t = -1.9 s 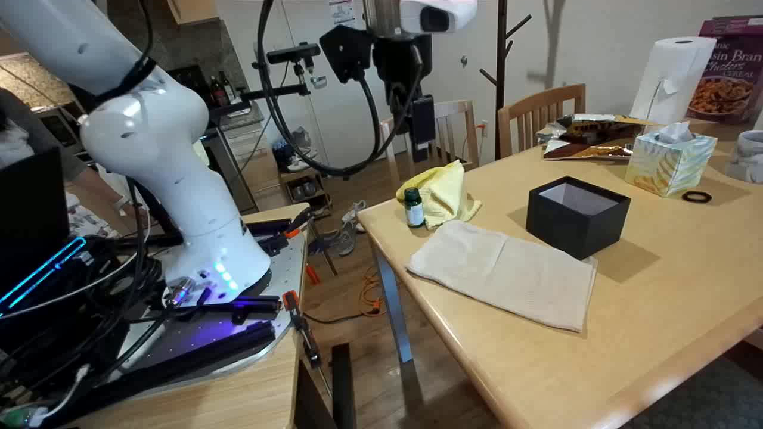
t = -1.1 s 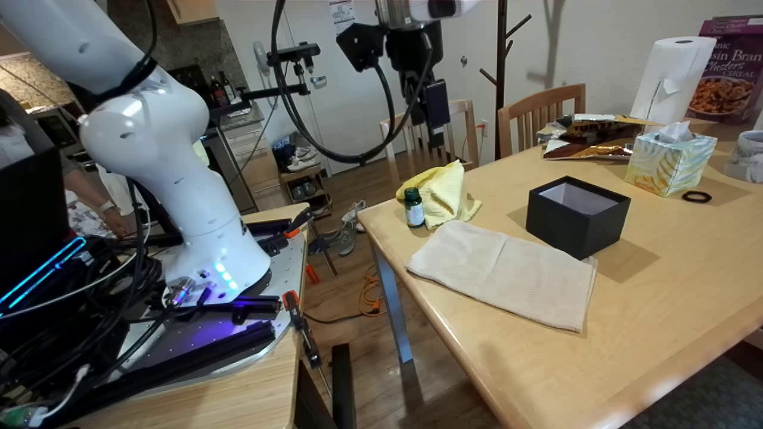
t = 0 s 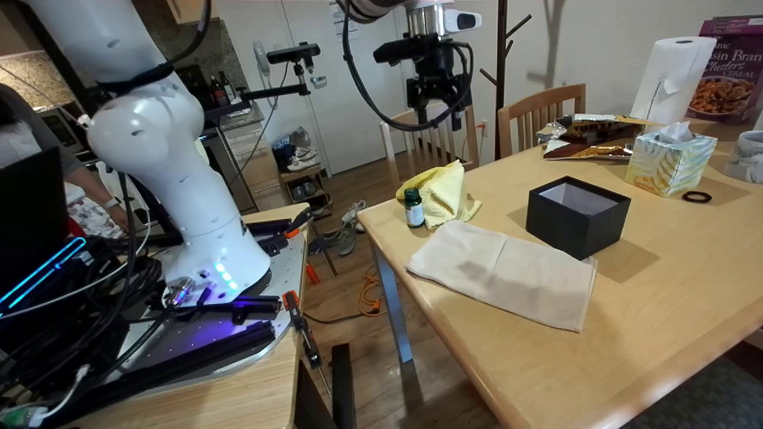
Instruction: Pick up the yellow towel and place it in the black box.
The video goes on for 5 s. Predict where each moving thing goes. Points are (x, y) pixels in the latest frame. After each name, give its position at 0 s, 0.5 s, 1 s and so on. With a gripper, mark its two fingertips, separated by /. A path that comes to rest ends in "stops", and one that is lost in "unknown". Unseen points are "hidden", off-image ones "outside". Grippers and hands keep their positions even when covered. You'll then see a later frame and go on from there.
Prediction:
yellow towel: (441, 194) (441, 194) (441, 194) (441, 194) (441, 194) (441, 194) (441, 195) (441, 197) (439, 194) (433, 186) (435, 164)
gripper: (455, 130)/(425, 128) (462, 138)/(428, 131) (456, 143)/(424, 134) (460, 166)/(430, 156) (452, 169)/(427, 158) (452, 163)/(428, 153) (451, 179)/(427, 169) (455, 190)/(434, 183) (449, 188)/(439, 184) (438, 179)/(432, 177) (443, 150)/(437, 148)

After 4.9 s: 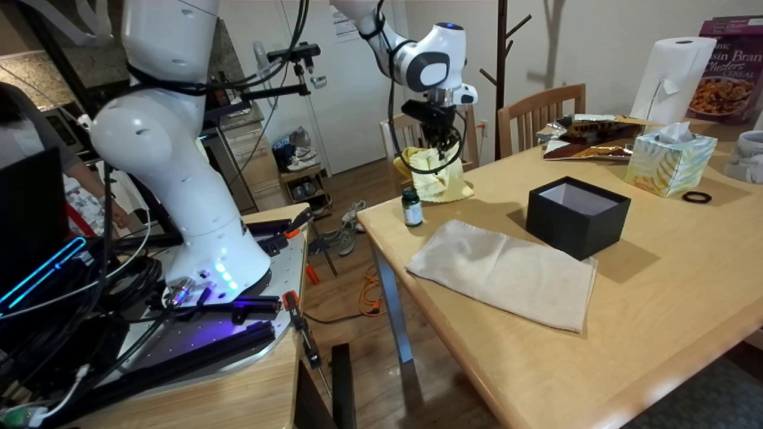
yellow towel: (434, 172) (438, 144) (459, 121) (480, 99) (484, 99) (501, 96) (544, 92) (581, 99) (557, 132) (560, 143) (564, 153)
gripper: (440, 159)/(435, 157) (447, 130)/(442, 128) (464, 96)/(457, 93) (493, 78)/(486, 74) (495, 79)/(488, 75) (499, 78)/(492, 73) (559, 56)/(551, 54) (592, 72)/(583, 73) (559, 108)/(553, 108) (557, 125)/(551, 124) (564, 137)/(559, 135)

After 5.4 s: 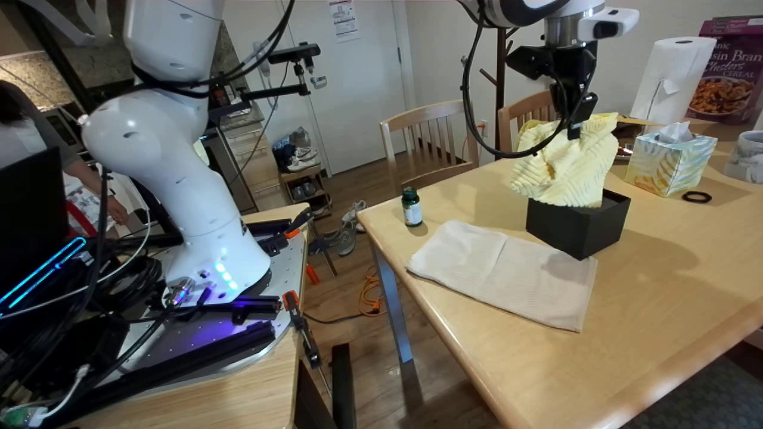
yellow towel: (566, 161) (575, 148) (581, 139) (582, 142) (588, 144) (569, 151) (561, 157) (561, 151) (557, 158) (564, 165) (561, 174)
gripper: (573, 138)/(568, 135) (579, 128)/(574, 123) (595, 116)/(588, 110) (590, 128)/(584, 122) (601, 118)/(595, 113) (576, 130)/(572, 125) (568, 136)/(565, 131) (568, 126)/(564, 121) (567, 142)/(563, 136) (574, 153)/(570, 146) (572, 164)/(568, 157)

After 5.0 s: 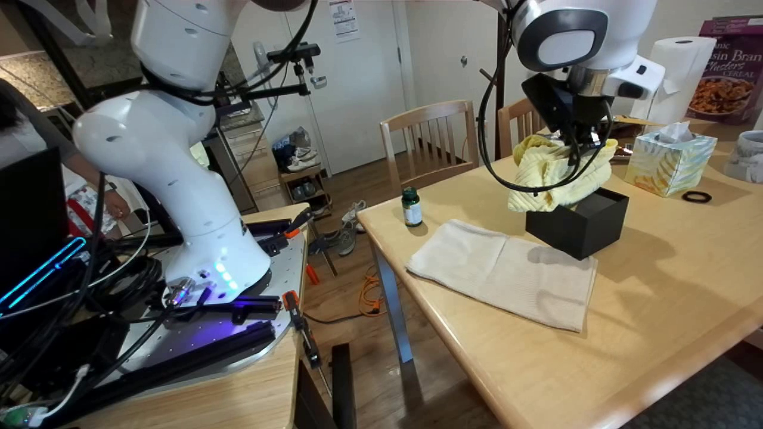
yellow towel: (561, 174) (571, 183) (580, 192) (586, 197) (589, 200) (592, 200) (599, 199) (609, 198) (612, 198) (608, 197) (597, 196)
black box: (577, 216) (578, 218) (579, 220) (582, 223) (585, 228) (589, 228) (597, 227) (606, 226) (608, 225) (605, 224) (596, 222)
gripper: (572, 164)/(568, 157) (590, 173)/(586, 165) (598, 201)/(594, 193) (605, 209)/(603, 202) (601, 212)/(599, 207) (604, 215)/(603, 210) (611, 218)/(610, 213) (622, 214)/(622, 209) (623, 213)/(622, 208) (621, 213)/(621, 208) (604, 217)/(604, 212)

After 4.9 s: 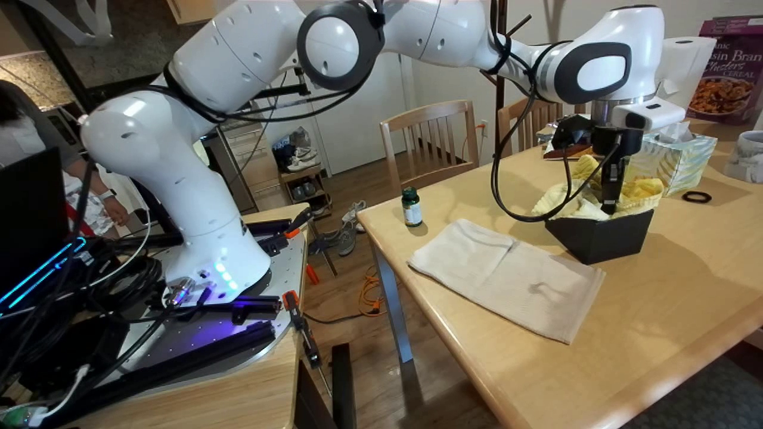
yellow towel: (598, 195) (593, 197) (593, 200) (593, 200) (595, 197) (602, 182) (606, 173) (590, 193) stops
black box: (597, 222) (591, 223) (585, 222) (585, 222) (586, 220) (592, 204) (595, 195) (583, 214) stops
gripper: (608, 214)/(608, 209) (587, 235)/(588, 230) (581, 241)/(582, 236) (581, 241)/(582, 236) (580, 242)/(583, 230) (590, 225)/(593, 207) (593, 211)/(595, 194) stops

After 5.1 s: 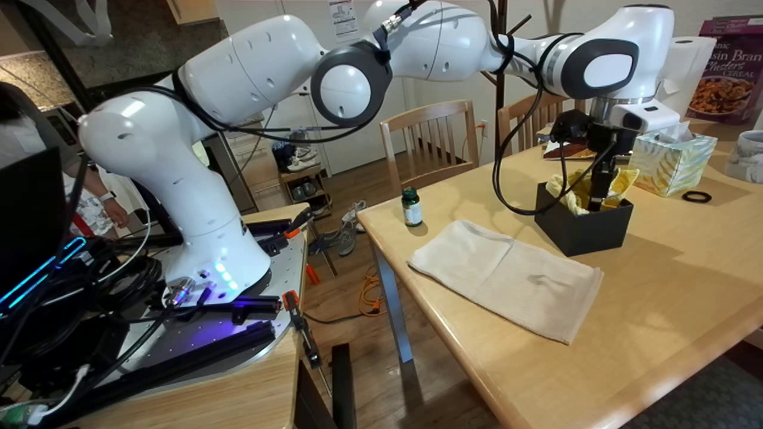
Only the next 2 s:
gripper: (593, 211)/(595, 198) (593, 211)/(595, 198) (593, 211)/(594, 199) (605, 201)/(606, 183) (625, 171)/(624, 152)

